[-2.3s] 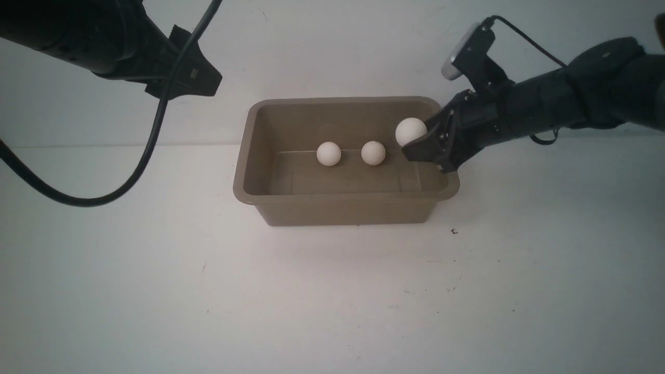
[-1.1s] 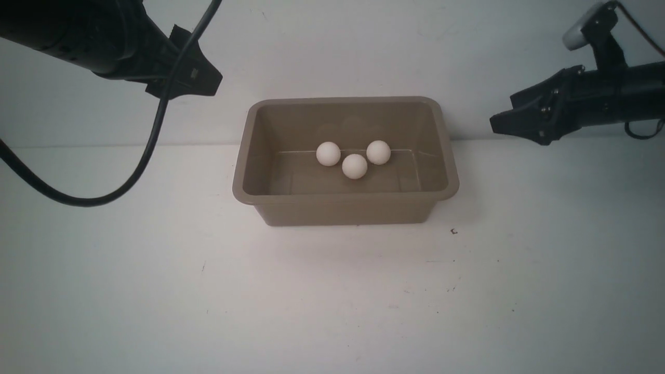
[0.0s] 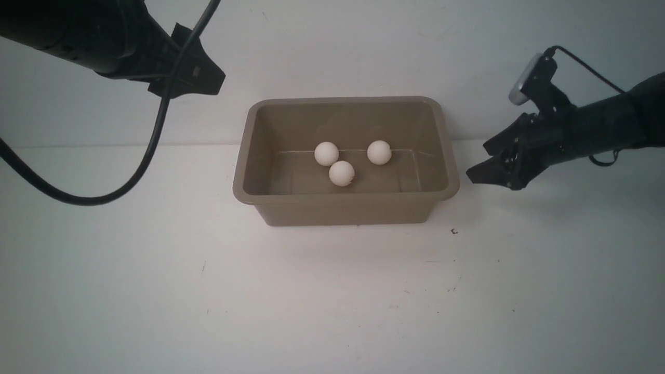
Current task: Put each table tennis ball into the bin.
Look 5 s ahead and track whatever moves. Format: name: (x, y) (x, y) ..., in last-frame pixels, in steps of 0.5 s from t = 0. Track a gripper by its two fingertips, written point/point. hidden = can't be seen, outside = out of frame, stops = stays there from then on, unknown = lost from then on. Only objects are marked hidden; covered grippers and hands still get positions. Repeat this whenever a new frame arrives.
white table tennis ball: hidden hidden hidden hidden hidden hidden hidden (476, 161) (451, 121) (415, 155) (411, 186)
robot's left gripper: (179, 66)/(216, 82) (179, 66)/(216, 82) (179, 66)/(217, 82) (182, 66)/(220, 80) (183, 65)/(220, 80) (183, 65)/(221, 80) (184, 65)/(221, 80) (184, 65)/(222, 79) (183, 58)/(221, 72) stops
robot's right gripper: (470, 174)/(483, 152) (461, 189)/(472, 165) (445, 189)/(455, 163) (441, 198)/(451, 174) (440, 188)/(451, 165) (439, 188)/(450, 165) (438, 187)/(447, 170) (467, 170)/(477, 155) (453, 127)/(458, 110) (412, 146)/(419, 128) (442, 101)/(459, 81)

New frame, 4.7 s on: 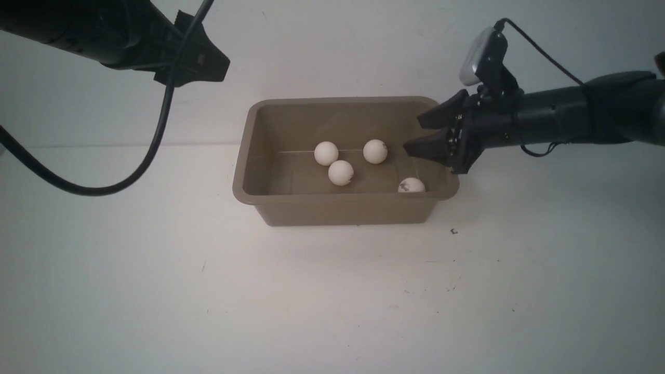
white table tennis ball: (412, 190) (411, 183) (407, 172) (407, 164) (405, 169) stops
robot's left gripper: (183, 54)/(221, 68) (182, 54)/(221, 68) (170, 34)/(210, 51) (89, 5)/(135, 32) outside outside outside outside outside outside outside
robot's right gripper: (407, 143)/(418, 120) (500, 89)/(520, 71) (565, 1)/outside outside outside outside outside outside outside outside (628, 143)/outside

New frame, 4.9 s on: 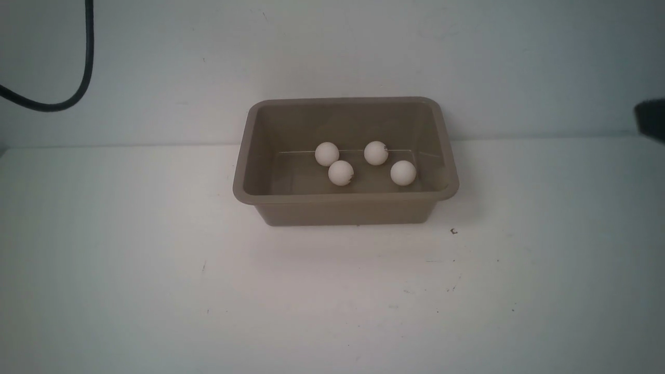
robot's left gripper: outside outside outside outside outside outside outside outside outside (120, 108)/(164, 119) (37, 260)/(91, 277)
robot's right gripper: (647, 116)/outside (607, 132)/(658, 101) (644, 161)/outside (627, 284)/(663, 264) (628, 302)/(662, 278) (622, 341)/(653, 318) (619, 363)/(648, 339) outside/(646, 356) stops

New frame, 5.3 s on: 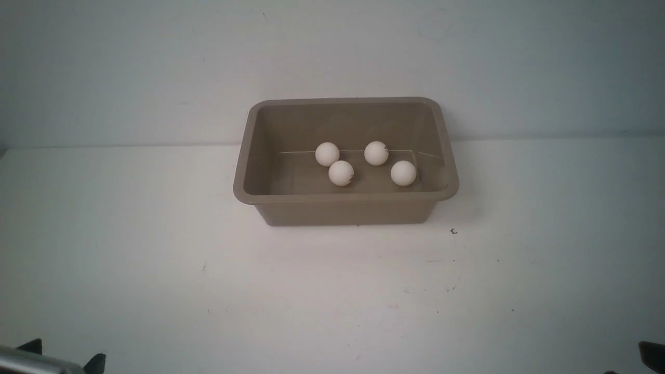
robot's left gripper: (49, 350)/(100, 363) outside outside outside outside stops
robot's right gripper: outside/(645, 357) outside/(645, 357) outside/(645, 357) outside/(645, 357) outside/(645, 357) outside/(645, 357) outside/(645, 357) outside/(645, 357) outside/(645, 357) (635, 323)/outside outside

